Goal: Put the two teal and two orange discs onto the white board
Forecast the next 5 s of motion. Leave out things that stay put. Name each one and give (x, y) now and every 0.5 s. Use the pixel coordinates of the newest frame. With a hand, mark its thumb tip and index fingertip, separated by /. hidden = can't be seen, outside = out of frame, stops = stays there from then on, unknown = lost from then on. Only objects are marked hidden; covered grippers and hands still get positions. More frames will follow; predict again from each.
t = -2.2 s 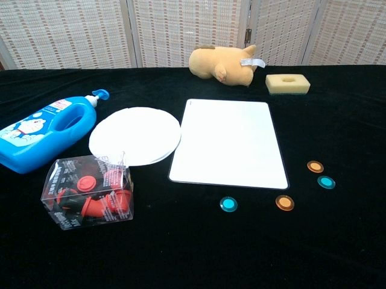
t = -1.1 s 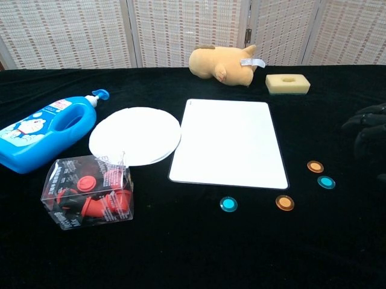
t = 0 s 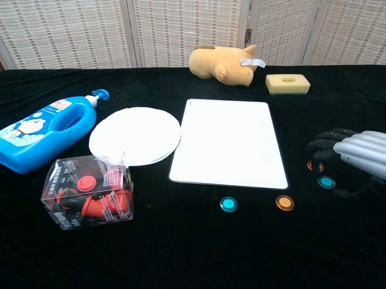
teal disc: (326, 182) (328, 182) (287, 168) (241, 159) (231, 162) hidden hidden hidden (231, 162) stops
teal disc: (229, 204) (229, 204) (229, 204) (229, 204) (229, 204) (229, 204) (229, 204) (229, 202) (248, 162) (260, 157) (253, 161)
right robot hand: (336, 192)/(317, 176) (336, 190)/(321, 176) (293, 176)/(279, 163) (247, 167)/(228, 148) (239, 181)/(212, 157) (247, 210)/(221, 195) (237, 214)/(215, 197) (236, 210)/(220, 197) (255, 170)/(239, 158) (265, 164)/(252, 154) (258, 169)/(245, 158)

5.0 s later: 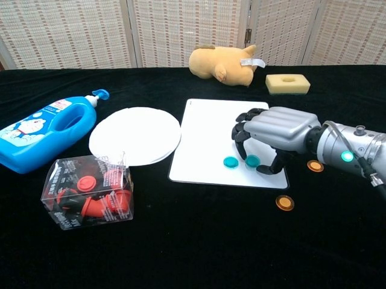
orange disc: (315, 166) (315, 166) (315, 166) (315, 166) (315, 166) (317, 164) (293, 145) (252, 128) (227, 127) (218, 130) (218, 130)
right robot hand: (258, 169)/(245, 158) (262, 160)/(241, 141) (315, 155)/(297, 140) (324, 172)/(308, 157) (324, 174)/(309, 159) (323, 172)/(309, 159) (298, 153)/(286, 141) (256, 134)/(246, 124) (235, 128)/(222, 112) (246, 134)/(227, 115) (281, 167)/(260, 153)

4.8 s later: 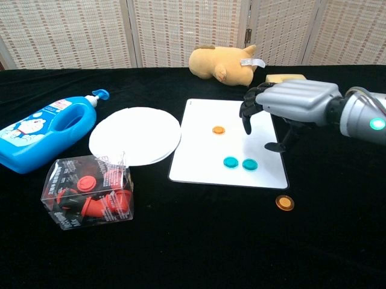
orange disc: (285, 203) (285, 203) (285, 203) (285, 203) (285, 203) (288, 202) (271, 146) (245, 125) (239, 123) (236, 127) (236, 131)
right robot hand: (267, 146)/(249, 133) (303, 197)/(278, 184) (302, 209)/(276, 196) (295, 209)/(271, 197) (296, 211)/(273, 200) (297, 208)/(277, 197) (278, 155)/(262, 143) (250, 132)/(238, 123) (242, 130)/(233, 121) (239, 134)/(230, 125) (240, 131)/(222, 114)

